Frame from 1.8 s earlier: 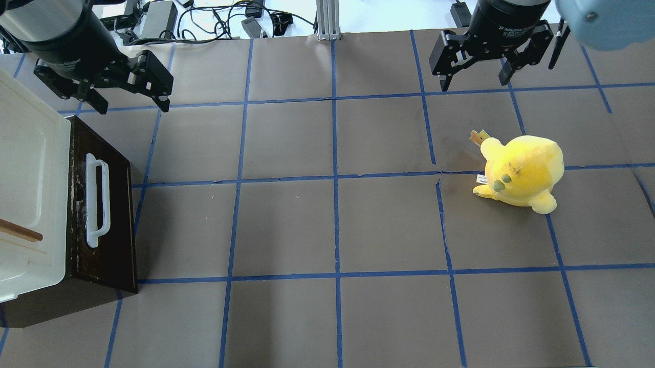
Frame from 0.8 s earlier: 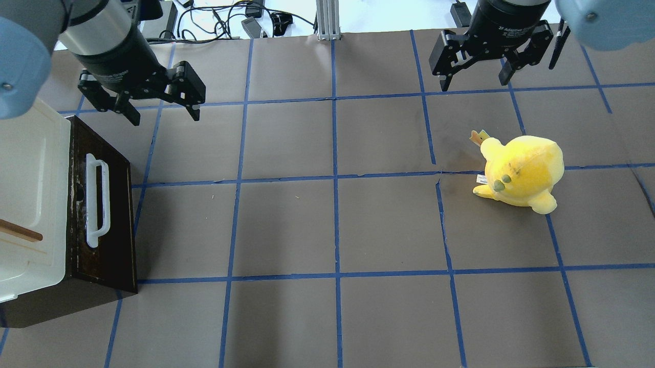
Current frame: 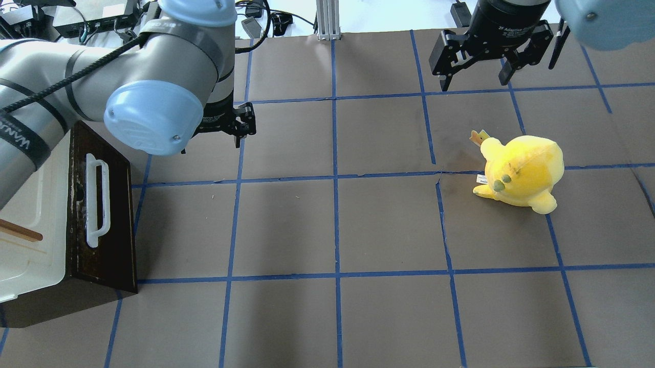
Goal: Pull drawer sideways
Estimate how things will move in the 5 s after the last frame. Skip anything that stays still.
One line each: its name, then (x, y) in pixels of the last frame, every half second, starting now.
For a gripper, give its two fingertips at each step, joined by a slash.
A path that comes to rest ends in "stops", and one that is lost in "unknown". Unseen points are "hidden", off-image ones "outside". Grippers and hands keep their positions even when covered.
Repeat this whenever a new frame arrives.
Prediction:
robot's left gripper: (186, 150)/(235, 145) (160, 161)/(205, 169) (120, 178)/(162, 193) (94, 191)/(134, 209) (91, 182)/(128, 203) (85, 184)/(121, 203) (86, 186)/(119, 203) (88, 188)/(117, 203) (90, 190)/(116, 203) stops

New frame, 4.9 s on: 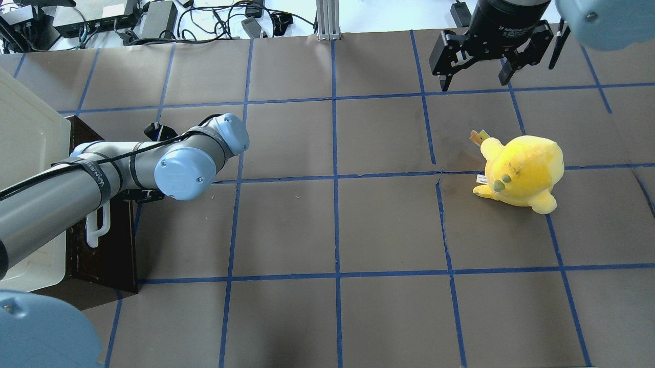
robot's left gripper: (91, 189)/(111, 201) (92, 191)/(110, 200) (92, 191)/(109, 200) (92, 191)/(108, 199) (93, 192)/(108, 200) (94, 192)/(107, 199) (95, 193)/(106, 199) (96, 193)/(105, 198) (97, 193)/(105, 197) (99, 186)/(108, 190) (105, 186)/(114, 191)

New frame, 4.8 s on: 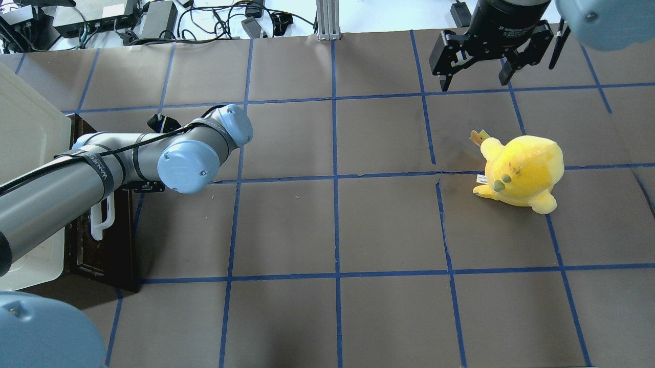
dark wooden drawer with white handle: (68, 203) (76, 203) (84, 202) (92, 201) (100, 198) (104, 197) stops
robot's left gripper: (103, 185)/(111, 190) (112, 186)/(120, 191) (125, 184)/(134, 189) (137, 183)/(146, 187) (143, 176)/(151, 181) (148, 173)/(156, 178) (144, 170)/(161, 180) (146, 149)/(183, 169) (178, 113)/(223, 127) (198, 113)/(248, 116) (175, 120)/(229, 120)

